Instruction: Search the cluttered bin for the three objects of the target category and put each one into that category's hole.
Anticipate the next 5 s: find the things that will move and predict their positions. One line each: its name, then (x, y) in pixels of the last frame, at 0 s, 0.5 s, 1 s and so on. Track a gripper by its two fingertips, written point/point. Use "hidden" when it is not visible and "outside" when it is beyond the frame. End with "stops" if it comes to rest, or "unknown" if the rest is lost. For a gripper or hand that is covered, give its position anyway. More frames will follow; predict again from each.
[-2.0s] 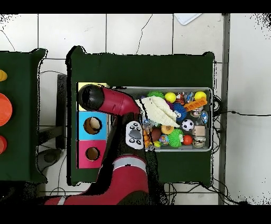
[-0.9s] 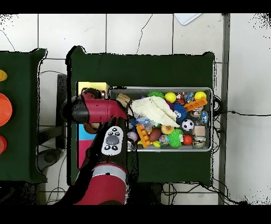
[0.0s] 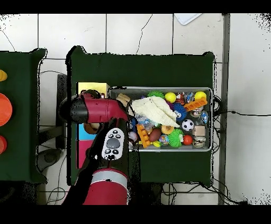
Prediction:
gripper: (99, 91)/(99, 91) (99, 92)/(99, 92) (98, 93)/(98, 93) (95, 94)/(95, 94) (94, 93)/(94, 93) (94, 95)/(94, 95) (94, 97)/(94, 97) (93, 98)/(93, 98) (89, 102)/(89, 102) stops

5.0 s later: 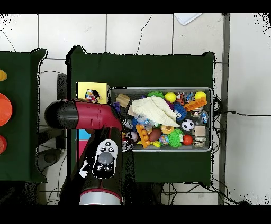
gripper: (89, 104)/(89, 104) (89, 104)/(89, 104) (88, 105)/(88, 105) (84, 109)/(84, 109) (87, 109)/(87, 109) (89, 108)/(89, 108) (91, 104)/(91, 104) (92, 103)/(92, 103) (92, 103)/(92, 103) (92, 102)/(92, 102) (92, 100)/(92, 100)

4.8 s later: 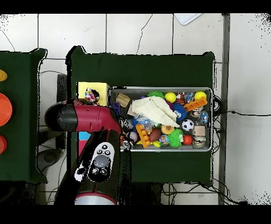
gripper: (92, 102)/(92, 102) (96, 92)/(96, 92) (96, 88)/(96, 88) (96, 89)/(96, 89) (97, 98)/(97, 98) (92, 100)/(92, 100) (91, 98)/(91, 98) (89, 100)/(89, 100) (88, 96)/(88, 96) (92, 92)/(92, 92) (99, 88)/(99, 88)

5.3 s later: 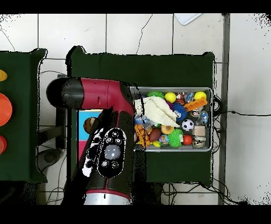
gripper: (100, 87)/(100, 87) (100, 86)/(100, 86) (99, 88)/(99, 88) (94, 88)/(94, 88) (93, 89)/(93, 89) (95, 91)/(95, 91) (95, 93)/(95, 93) (95, 94)/(95, 94) (96, 95)/(96, 95) (95, 98)/(95, 98) (94, 101)/(94, 101)

